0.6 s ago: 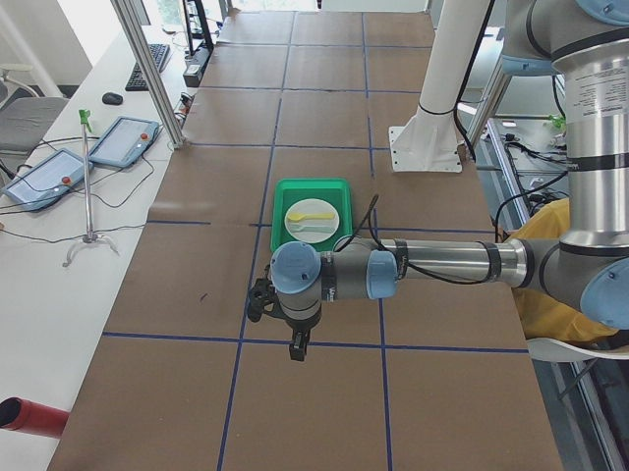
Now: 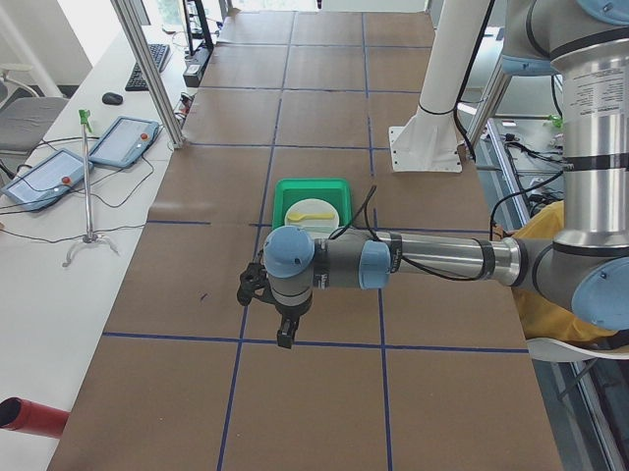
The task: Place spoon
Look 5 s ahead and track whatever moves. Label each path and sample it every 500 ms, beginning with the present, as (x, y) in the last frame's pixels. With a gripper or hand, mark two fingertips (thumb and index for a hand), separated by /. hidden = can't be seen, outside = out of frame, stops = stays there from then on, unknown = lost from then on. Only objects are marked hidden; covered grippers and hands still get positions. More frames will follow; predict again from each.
yellow plastic spoon: (310, 217) (310, 217) (310, 217) (310, 217) (310, 217) (310, 217) (310, 217) (310, 211) (310, 202) (310, 192) (310, 189)
black robot gripper: (284, 347)/(288, 339) (284, 299)/(287, 293) (283, 251)/(285, 246) (296, 225)/(297, 221) (306, 219)/(306, 214) (312, 219)/(312, 214) (313, 219)/(313, 215) (314, 213)/(314, 211) (314, 204)/(314, 201) (314, 194)/(314, 191) (311, 191)/(311, 188)
human hand: outside outside outside (499, 229)/(492, 222) (502, 230)/(494, 224) (507, 232)/(496, 228) (506, 230)/(498, 227) (505, 228)/(497, 221) (504, 226)/(493, 214) (503, 224)/(490, 206) (500, 220)/(488, 200)

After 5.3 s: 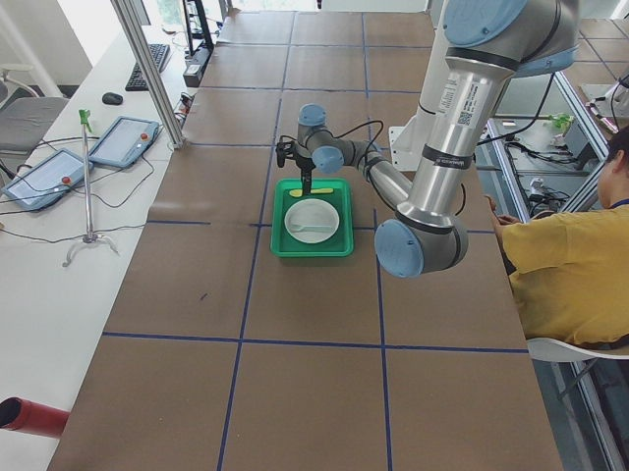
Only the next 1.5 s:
black robot gripper: (306, 194)/(307, 189) (273, 244)/(276, 238) (272, 315)/(276, 307) (282, 359)/(286, 350)

